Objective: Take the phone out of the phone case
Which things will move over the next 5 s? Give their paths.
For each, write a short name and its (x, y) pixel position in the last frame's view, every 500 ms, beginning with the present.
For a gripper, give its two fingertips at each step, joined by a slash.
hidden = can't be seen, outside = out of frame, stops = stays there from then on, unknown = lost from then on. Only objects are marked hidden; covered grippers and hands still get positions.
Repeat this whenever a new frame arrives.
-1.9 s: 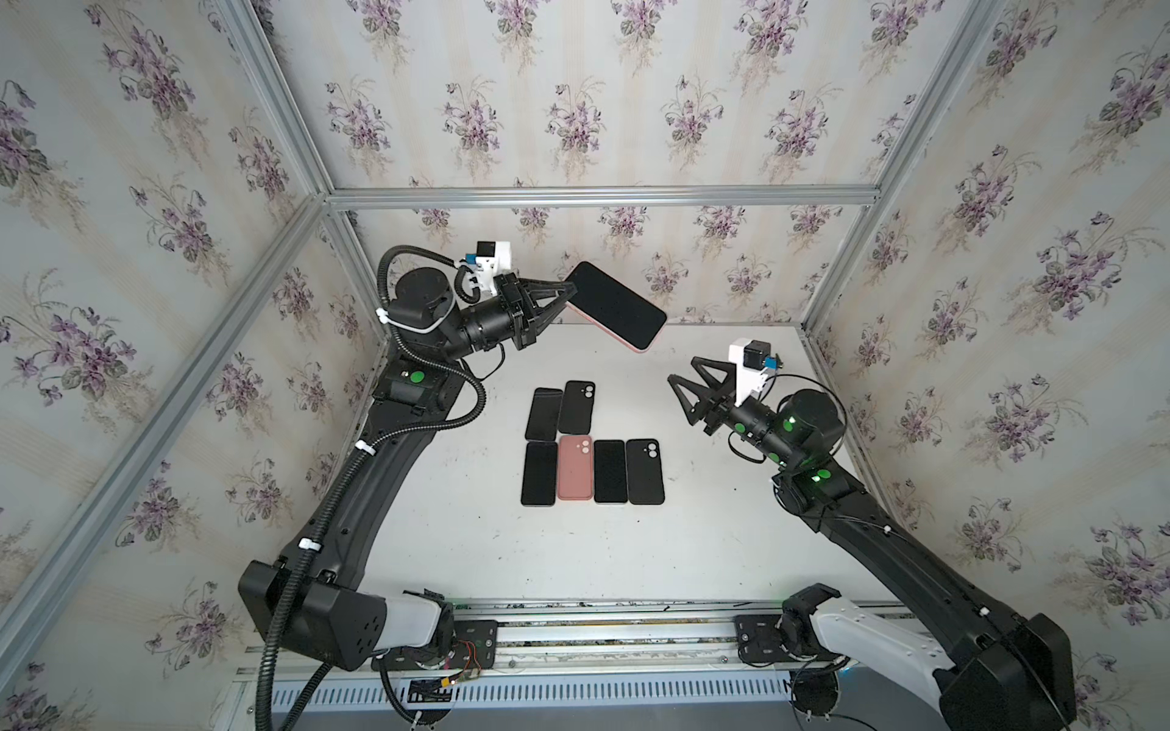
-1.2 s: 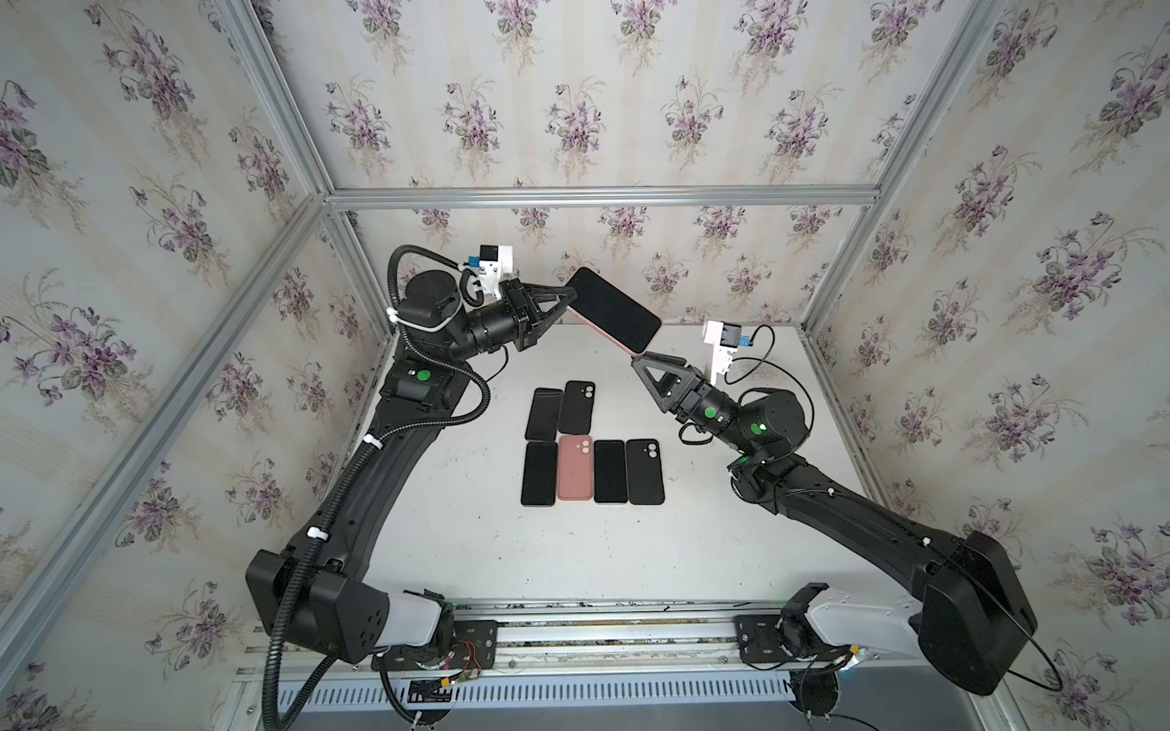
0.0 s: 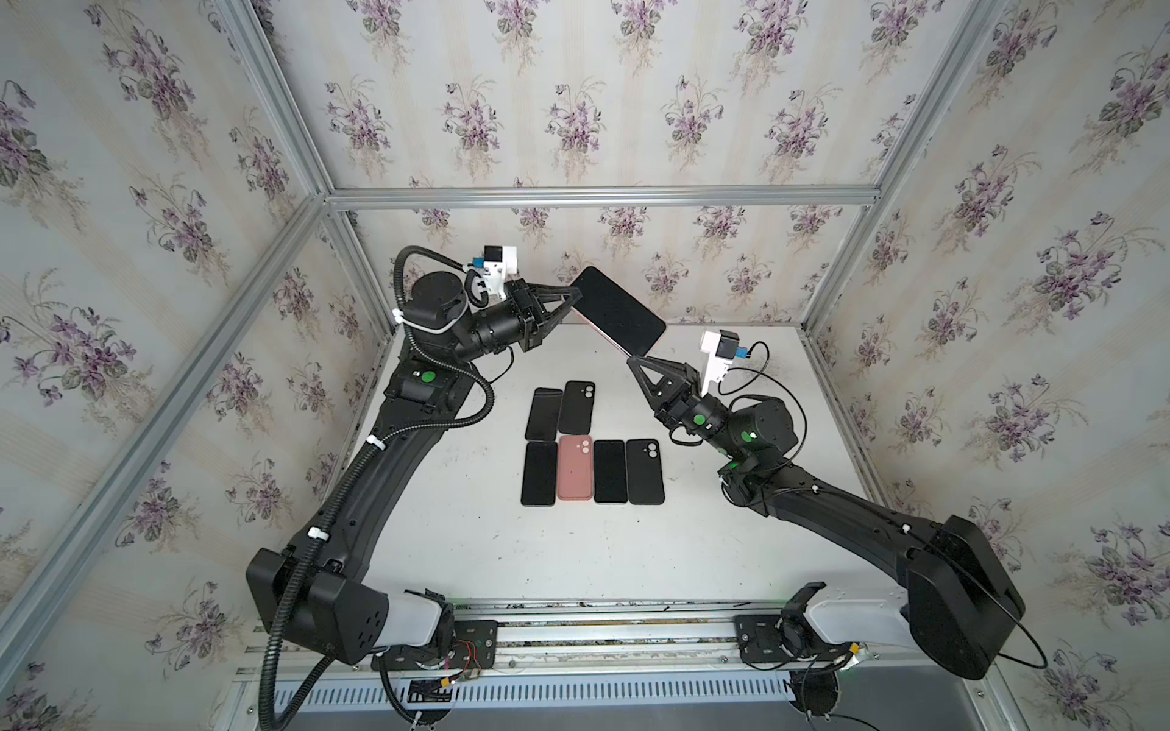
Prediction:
black smartphone: (618, 311) (622, 306) (624, 301) (625, 302) (625, 308) (625, 314) (630, 319) (637, 320) (638, 305) stops
pink phone case: (618, 313) (622, 308) (624, 303) (625, 303) (625, 309) (625, 316) (630, 321) (637, 322) (638, 307) stops
robot's right gripper: (629, 361)/(630, 358) (659, 380)/(682, 368) (661, 367)/(676, 355) (653, 377)/(669, 356) (633, 377)/(643, 357) (633, 371)/(645, 353) (639, 360)/(651, 345) (643, 347)/(654, 339) (641, 366)/(645, 352) (639, 355)/(641, 342) (641, 350)/(642, 338)

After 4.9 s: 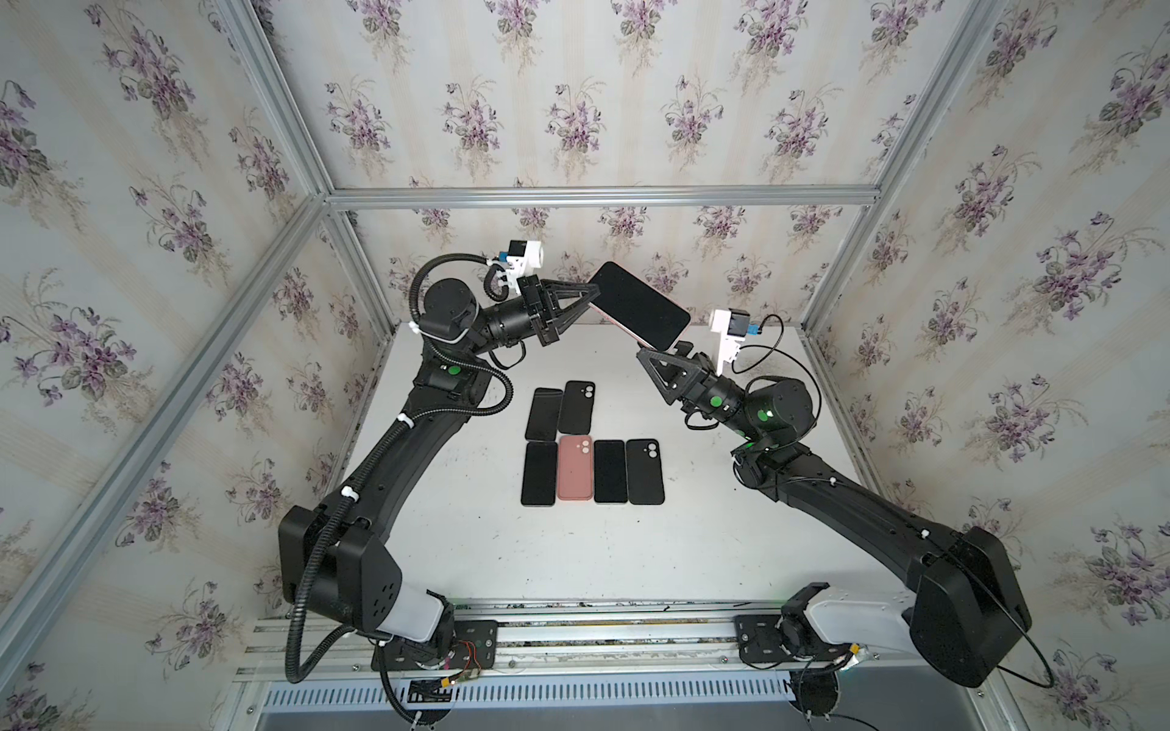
black smartphone: (640, 307) (648, 300) (656, 294) (658, 293) (646, 305) (649, 303) (649, 300) (660, 296) (647, 296) (612, 378) (596, 413)
pink phone case: (640, 309) (648, 302) (656, 296) (658, 294) (646, 307) (649, 305) (649, 302) (660, 298) (647, 298) (612, 379) (596, 413)
robot's left gripper: (598, 293)/(598, 289) (598, 290)/(598, 286) (619, 286)/(617, 282) (611, 272)/(610, 268) (607, 292)/(607, 289) (608, 284)/(608, 280) (609, 281)/(609, 278) (617, 275)/(617, 272) (607, 270)/(607, 268) (585, 367)/(586, 371) (577, 387)/(578, 391)
robot's right gripper: (640, 352)/(641, 339) (645, 347)/(645, 335) (656, 339)/(661, 335) (696, 339)/(708, 331) (687, 365)/(695, 346) (683, 353)/(685, 336) (673, 351)/(674, 335) (663, 346)/(665, 334) (679, 352)/(690, 336) (657, 432)/(659, 404) (640, 465)/(636, 441)

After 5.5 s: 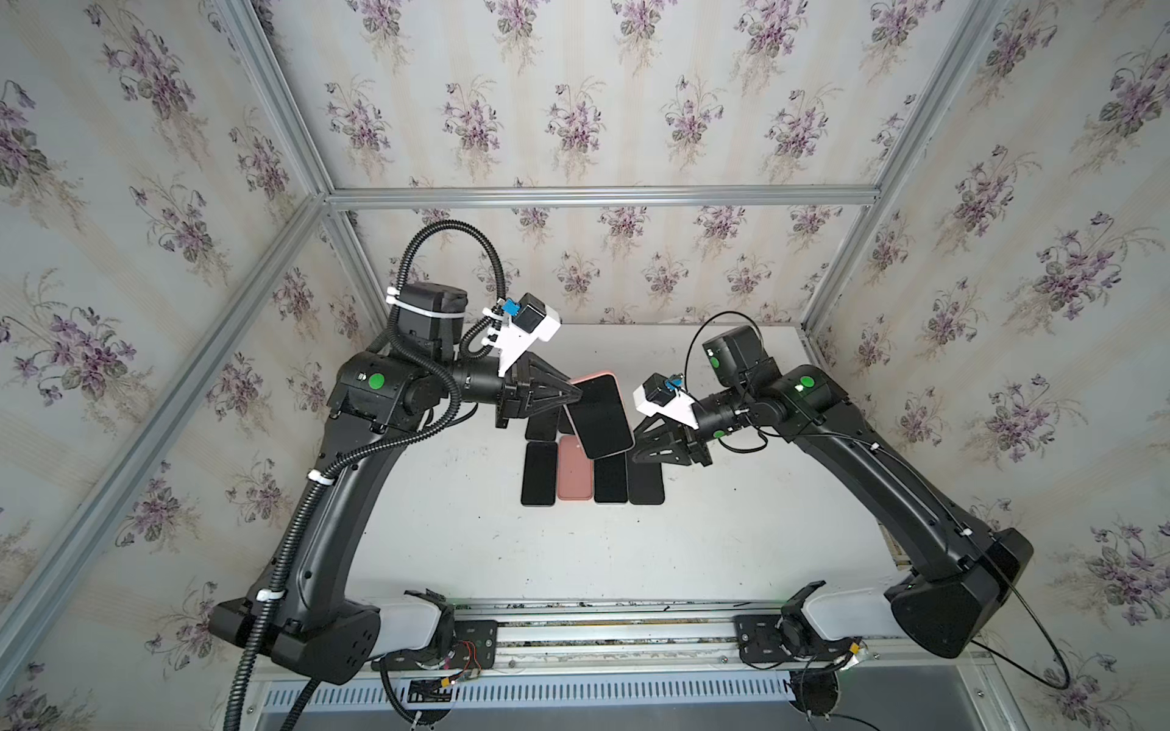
black smartphone: (598, 415) (600, 417) (603, 418) (607, 415) (612, 415) (612, 351) (612, 336) (612, 320) (615, 316) stops
pink phone case: (598, 415) (600, 417) (603, 417) (607, 413) (612, 413) (612, 353) (612, 337) (612, 322) (615, 318) stops
robot's left gripper: (579, 388)/(580, 392) (580, 388)/(581, 393) (583, 387)/(583, 392) (598, 376)/(598, 380) (616, 369)/(616, 372) (591, 315)/(592, 313) (581, 284)/(579, 281) (582, 289)/(581, 285) (587, 290)/(585, 286) stops
robot's right gripper: (634, 459)/(630, 439) (628, 459)/(624, 444) (629, 460)/(627, 453) (624, 461)/(622, 453) (615, 441)/(614, 434) (648, 446)/(662, 408) (638, 393)/(653, 378) (636, 369)/(641, 357) (635, 366)/(638, 355) (636, 359)/(639, 350) (641, 347)/(642, 343)

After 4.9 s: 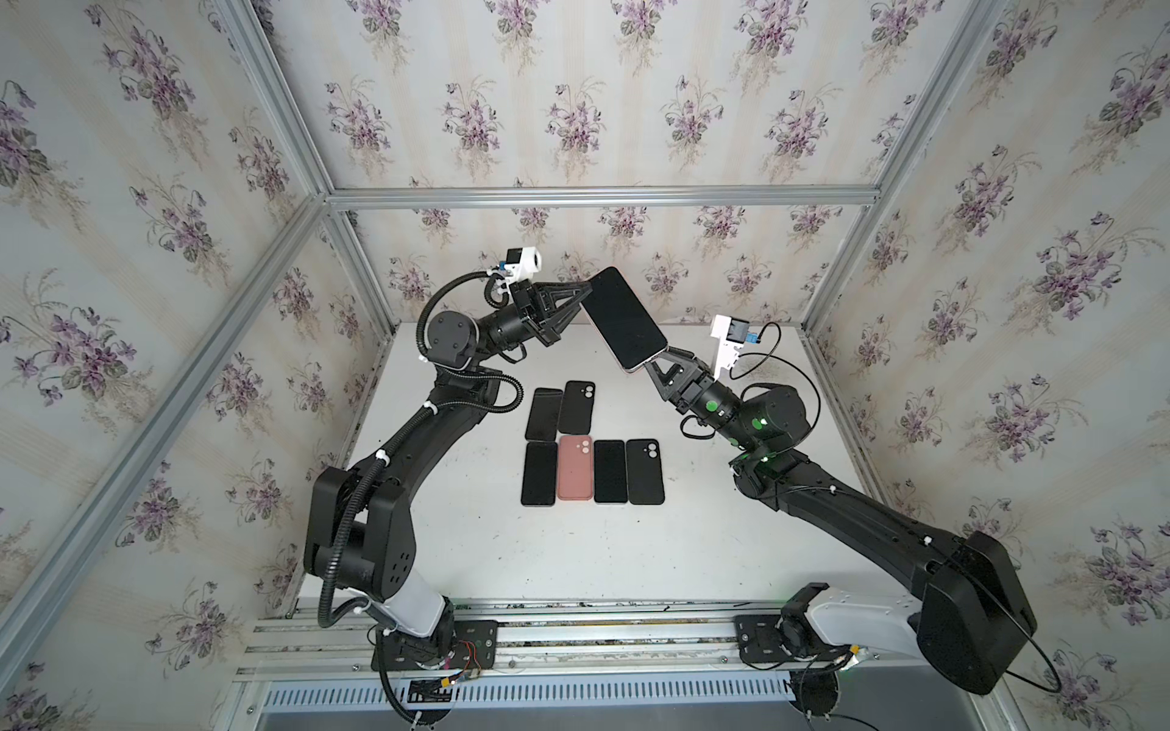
black smartphone: (623, 318) (628, 339) (643, 382) (653, 395) (651, 399) (652, 401) (653, 403) (649, 407) hidden hidden hidden
pink phone case: (623, 320) (628, 341) (643, 385) (654, 397) (656, 402) (661, 406) (663, 410) (665, 415) (680, 425) stops
robot's left gripper: (592, 291)/(590, 288) (596, 319)/(591, 303) (590, 342)/(602, 317) (622, 377)/(656, 395) (643, 401)/(669, 428) (646, 405)/(665, 426) (653, 408)/(661, 417) (655, 411)/(658, 415) (608, 406)/(610, 410) stops
robot's right gripper: (641, 348)/(643, 343) (627, 371)/(627, 371) (651, 402)/(652, 403) (664, 411)/(666, 413) (662, 413)/(664, 415) (665, 417)/(667, 420) (666, 417)/(667, 419) (665, 419)/(666, 421) (683, 440)/(685, 443) (688, 431)/(689, 434) (688, 429)/(689, 432)

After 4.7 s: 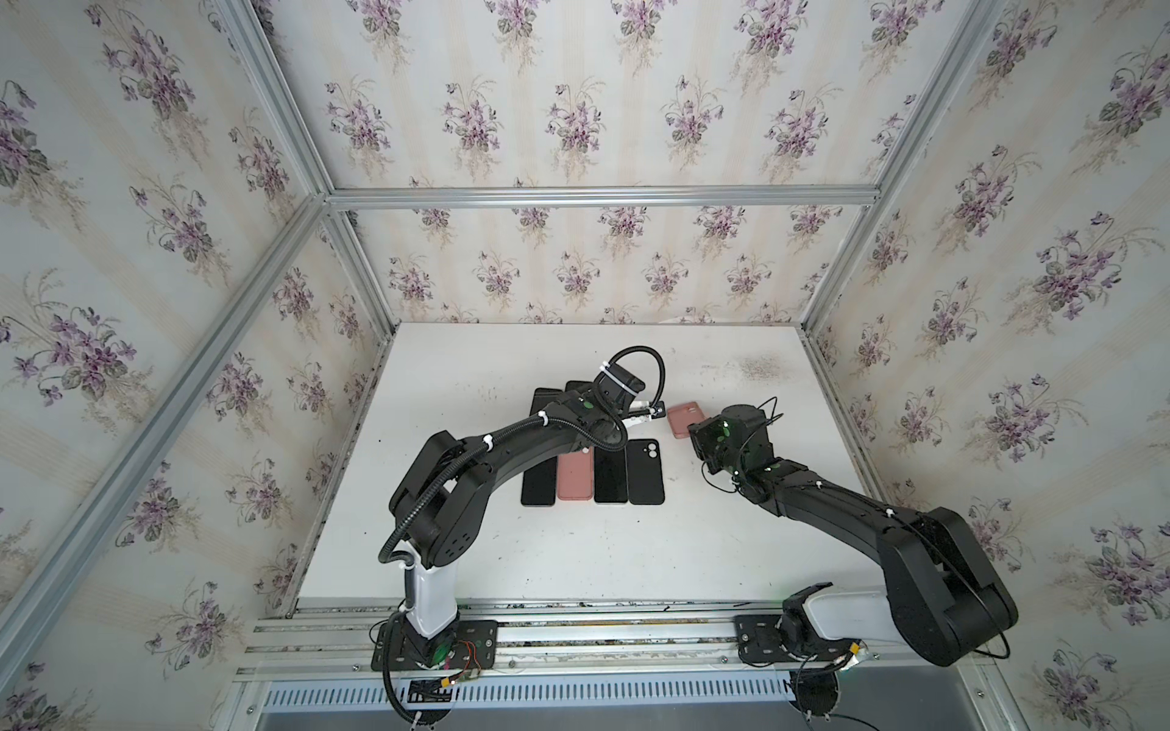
pink phone case: (687, 422) (682, 424) (679, 422) (670, 418) (647, 409) stops
robot's left gripper: (608, 412)/(609, 416) (607, 413)/(607, 422) (604, 412)/(605, 425) (604, 378)/(615, 407) (569, 355)/(610, 387) (545, 369)/(589, 396) (545, 372)/(589, 398) (543, 376)/(588, 402) (541, 379)/(585, 405) stops
robot's right gripper: (690, 426)/(692, 430) (685, 428)/(686, 431) (682, 427)/(683, 430) (677, 424)/(678, 427) (651, 409)/(652, 412) (637, 411)/(641, 418) (651, 416)/(652, 419) (651, 419)/(653, 422) (641, 415)/(648, 429) (636, 422)/(647, 443) (643, 411)/(657, 434)

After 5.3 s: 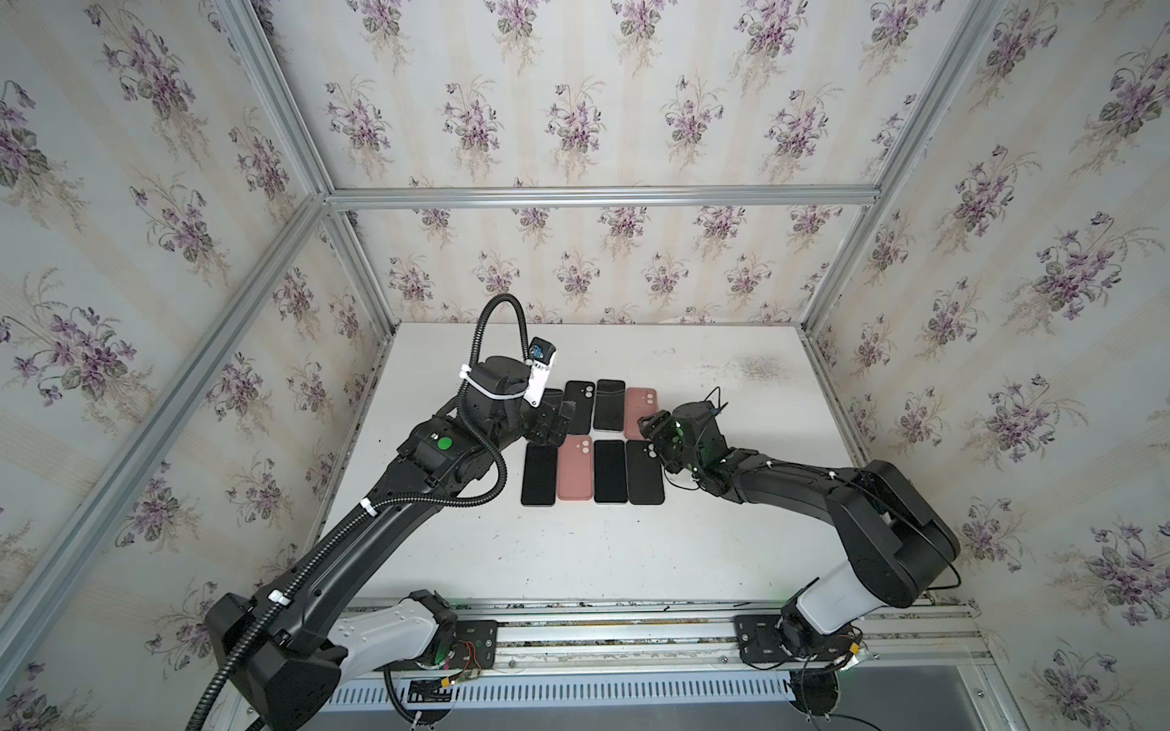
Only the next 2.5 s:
robot's left gripper: (525, 383)/(573, 405) (517, 387)/(565, 408) (516, 389)/(565, 410) (481, 394)/(532, 404) (405, 443)/(452, 430) (449, 417)/(493, 419)
robot's right gripper: (640, 420)/(656, 443) (643, 419)/(658, 442) (642, 410)/(655, 433) (679, 392)/(703, 416) (742, 456)/(791, 462) (732, 434)/(777, 434)

